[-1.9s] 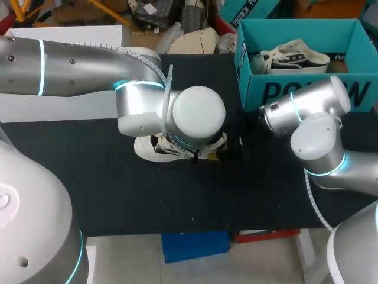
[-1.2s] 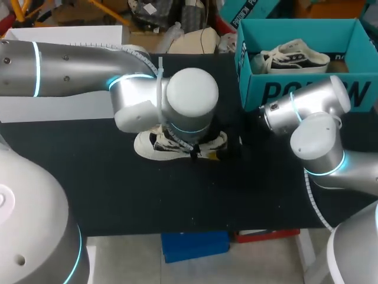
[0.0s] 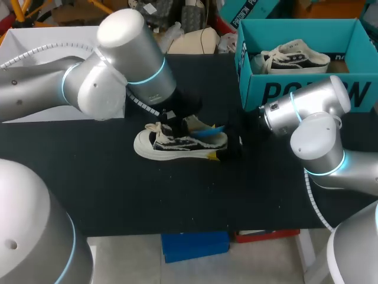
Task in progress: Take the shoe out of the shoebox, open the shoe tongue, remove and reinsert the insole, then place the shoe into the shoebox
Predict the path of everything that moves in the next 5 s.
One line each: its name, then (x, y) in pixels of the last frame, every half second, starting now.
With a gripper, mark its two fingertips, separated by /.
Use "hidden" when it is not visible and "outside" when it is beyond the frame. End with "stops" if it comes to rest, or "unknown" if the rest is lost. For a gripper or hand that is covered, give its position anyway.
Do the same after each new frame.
blue and white insole: (185, 139) (186, 140) (187, 141) (187, 141) (187, 141) (192, 139) (198, 129) (204, 120) (210, 110) (216, 101) (222, 91)
robot's left gripper: (189, 138)/(189, 139) (193, 135)/(194, 144) (198, 133)/(197, 148) (204, 133)/(203, 148) (210, 134)/(210, 144) (214, 138)/(214, 141) (224, 124)/(224, 126) (241, 100)/(242, 102) (219, 91)/(219, 93) (215, 86)/(215, 87) (219, 72)/(219, 73)

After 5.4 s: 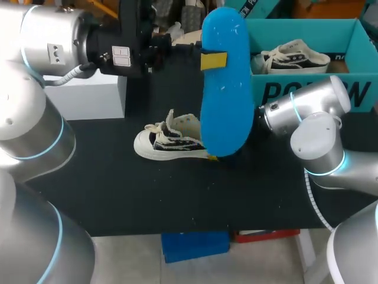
robot's right gripper: (207, 157)/(206, 138) (207, 158)/(207, 138) (207, 157)/(207, 140) (203, 161)/(205, 142) (202, 163)/(205, 142) (203, 161)/(205, 139) (200, 165)/(203, 142) (203, 163)/(206, 140) (206, 159)/(209, 136) (210, 159)/(212, 136) (216, 161)/(219, 136)

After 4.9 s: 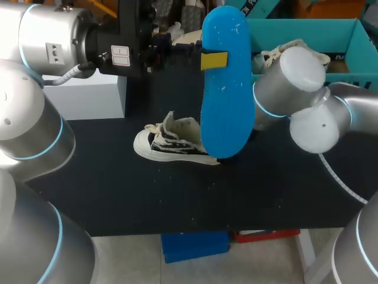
robot's right gripper: (215, 160)/(218, 136) (220, 161)/(223, 136) (221, 163)/(225, 138) (222, 162)/(225, 138) (224, 162)/(227, 138) (212, 143)/(216, 122) (192, 138)/(199, 118) (186, 141)/(191, 125) (187, 140)/(188, 137) (190, 139)/(190, 139) (191, 134)/(191, 133)

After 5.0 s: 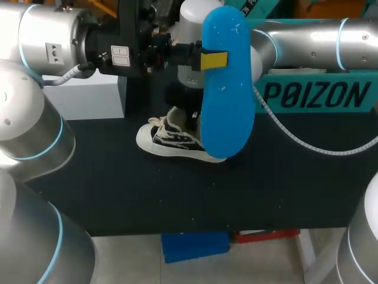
black and white canvas sneaker: (182, 137) (184, 118) (188, 116) (191, 117) (191, 123) (191, 129) stops
robot's right gripper: (191, 134)/(191, 133) (199, 114)/(199, 113) (205, 110)/(206, 109) (211, 119)/(212, 119) (208, 125)/(209, 125) (201, 130)/(209, 130) (185, 121)/(213, 125) (189, 115)/(216, 120) (197, 104)/(218, 116) (203, 99)/(216, 115) (205, 97)/(214, 115)

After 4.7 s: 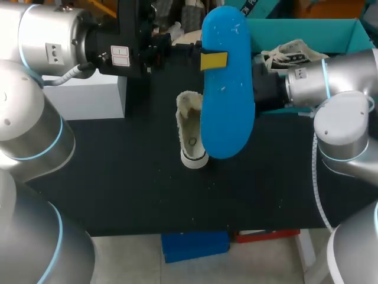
blue and white insole: (227, 83) (227, 83) (229, 81) (232, 86) (236, 108) (231, 123) (213, 141) (213, 148) (208, 157) (202, 163) (198, 161)
robot's left gripper: (226, 56)/(226, 58) (226, 56)/(226, 58) (226, 54)/(225, 55) (233, 81)/(233, 85) (236, 98)/(235, 101) (236, 114)/(235, 118) (209, 145)/(209, 149) (211, 150)/(210, 154) (208, 172)/(207, 175) (201, 181)/(201, 184) (200, 190)/(200, 192)

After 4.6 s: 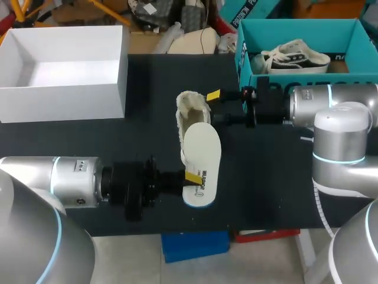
blue and white insole: (201, 164) (198, 160) (194, 155) (191, 148) (194, 131) (195, 127) stops
robot's left gripper: (201, 182)/(201, 184) (200, 195)/(200, 196) (196, 193)/(196, 194) (192, 165)/(192, 167) (196, 147)/(196, 148) stops
robot's right gripper: (207, 99)/(211, 117) (206, 99)/(211, 117) (206, 99)/(211, 117) (206, 99)/(211, 117) (206, 99)/(211, 117) (205, 100)/(209, 118) (203, 109)/(204, 124) (196, 117)/(197, 124) (192, 119)/(193, 125) (192, 119)/(193, 123) (193, 120)/(193, 121)

